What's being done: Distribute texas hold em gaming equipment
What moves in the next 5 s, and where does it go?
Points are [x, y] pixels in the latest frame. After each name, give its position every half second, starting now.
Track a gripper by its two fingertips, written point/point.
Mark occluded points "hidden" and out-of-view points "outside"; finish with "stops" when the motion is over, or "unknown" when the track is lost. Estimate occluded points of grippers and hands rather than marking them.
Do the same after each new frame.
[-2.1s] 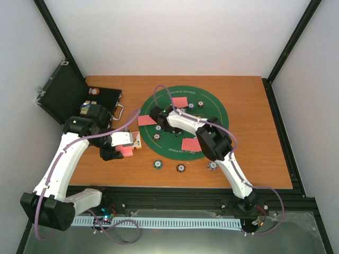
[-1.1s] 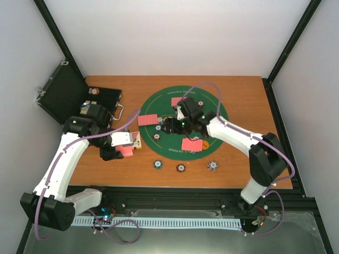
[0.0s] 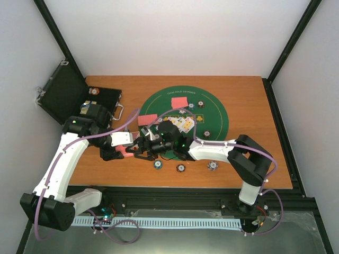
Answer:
robot's right gripper: [126, 151]/[134, 156] [120, 149]/[127, 155] [120, 149]/[127, 155] [126, 147]/[131, 151] [131, 145]/[134, 147] [133, 145]/[133, 145] [143, 138]/[143, 138] [134, 145]/[137, 147] [131, 148]/[132, 149] [131, 148]/[131, 148] [138, 144]/[138, 144]

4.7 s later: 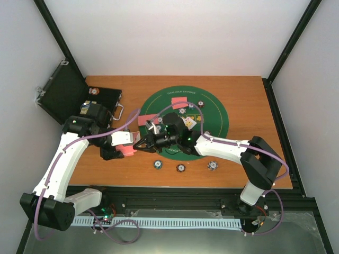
red-backed playing card: [128, 147] [130, 146] [131, 145] [131, 145] [138, 140] [171, 124] [192, 120] [197, 121] stops
robot's right gripper: [134, 147]/[134, 147] [147, 139]/[147, 139] [141, 142]/[146, 145] [134, 144]/[136, 145] [138, 143]/[138, 143] [172, 124]/[172, 124] [200, 120]/[200, 120] [203, 121]/[204, 121] [199, 112]/[209, 118] [148, 138]/[157, 143] [127, 151]/[137, 155]

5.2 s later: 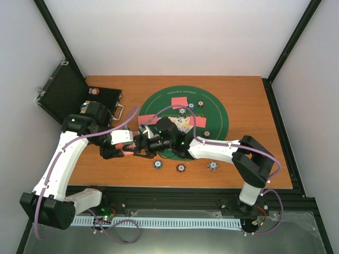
red-backed deck of cards: [124, 149] [124, 149] [124, 149] [124, 150] [124, 150] [124, 150] [121, 150] [116, 151] [113, 152] [115, 151] [117, 151]
red-backed playing card: [125, 148] [127, 147] [130, 147] [132, 146] [159, 134] [187, 121] [201, 117] [203, 120] stops
robot's left gripper: [122, 141]/[123, 156] [121, 141]/[123, 156] [121, 141]/[123, 156] [121, 142]/[122, 156] [121, 142]/[122, 156] [121, 142]/[122, 156] [121, 143]/[122, 157] [113, 143]/[117, 155] [108, 149]/[113, 159] [109, 148]/[114, 158] [107, 144]/[114, 160]
robot's right gripper: [123, 149]/[132, 154] [117, 149]/[127, 154] [126, 146]/[134, 150] [132, 145]/[135, 146] [137, 142]/[137, 142] [173, 122]/[173, 123] [207, 115]/[207, 115] [205, 120]/[209, 124] [211, 114]/[222, 121] [217, 123]/[231, 130] [218, 117]/[235, 125]

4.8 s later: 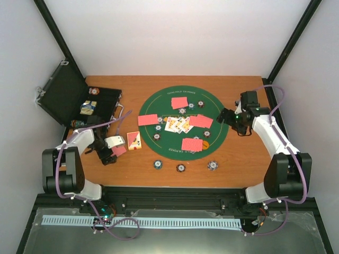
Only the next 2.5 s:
robot's left gripper: [108, 147]/[115, 162] [109, 123]/[120, 137] [109, 120]/[126, 124] [103, 117]/[121, 118] stops
robot's right gripper: [217, 119]/[233, 128] [227, 113]/[245, 122] [244, 117]/[262, 127] [245, 122]/[264, 131] [230, 120]/[250, 122] [230, 118]/[250, 120]

